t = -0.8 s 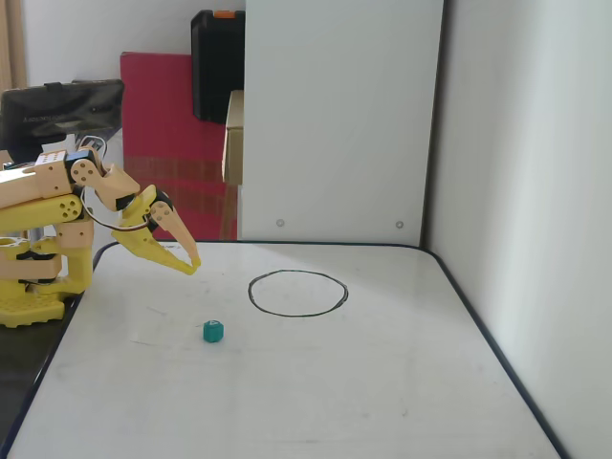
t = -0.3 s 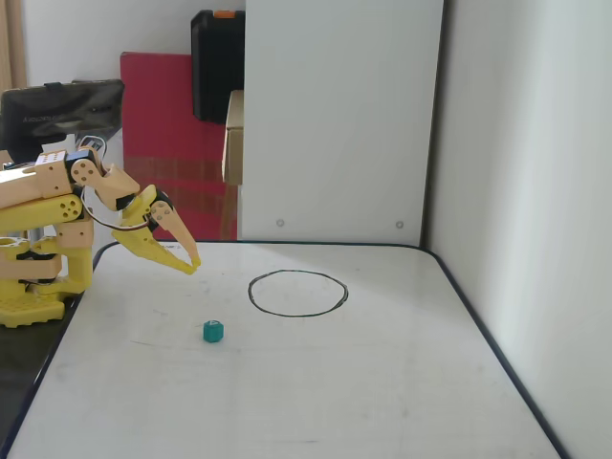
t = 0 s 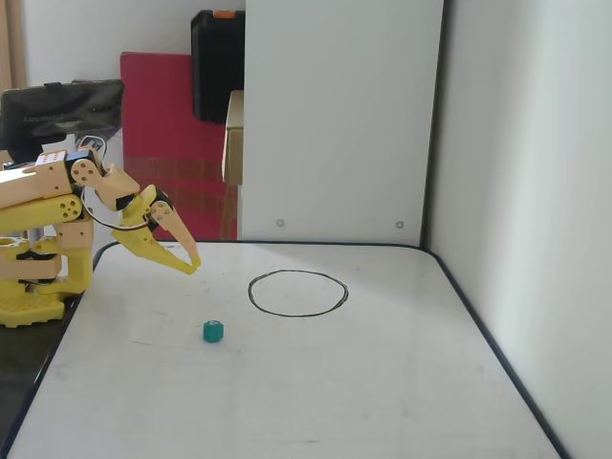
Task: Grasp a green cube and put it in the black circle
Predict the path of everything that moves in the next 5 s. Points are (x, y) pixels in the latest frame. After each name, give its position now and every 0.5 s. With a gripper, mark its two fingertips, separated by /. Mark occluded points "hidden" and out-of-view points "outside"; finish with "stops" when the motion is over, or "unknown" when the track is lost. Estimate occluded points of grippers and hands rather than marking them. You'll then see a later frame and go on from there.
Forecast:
small green cube: (213, 332) (213, 332) (213, 332) (213, 332) (213, 332) (213, 332) (213, 332) (213, 332) (211, 334) (246, 273) (273, 234)
gripper: (196, 271)/(196, 271) (191, 248)/(192, 248) (226, 212)/(226, 212) (202, 271)/(212, 268) (202, 302)/(217, 297) (202, 312)/(217, 306) (201, 324)/(216, 319) (204, 332)/(219, 326) (203, 338)/(210, 335) (234, 295)/(240, 292) (265, 218)/(271, 214)

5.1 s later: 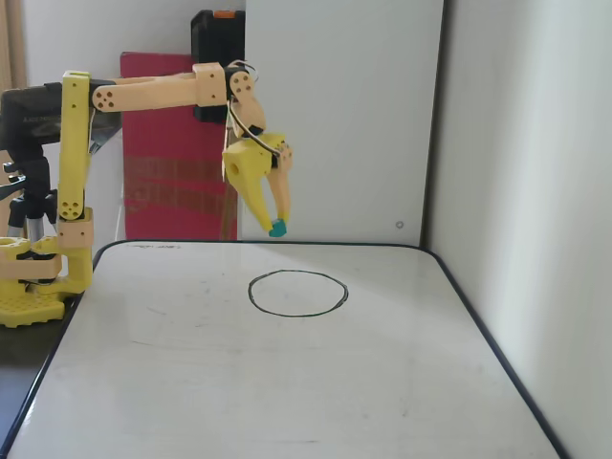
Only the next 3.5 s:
small green cube: (277, 228) (294, 256) (297, 273) (293, 278) (293, 279) (294, 283) stops
gripper: (272, 229)/(277, 226) (289, 258)/(295, 255) (292, 274)/(298, 271) (285, 282)/(292, 279) (289, 280)/(295, 278) (287, 281)/(300, 277) (282, 161)/(282, 161) (201, 188)/(202, 188)

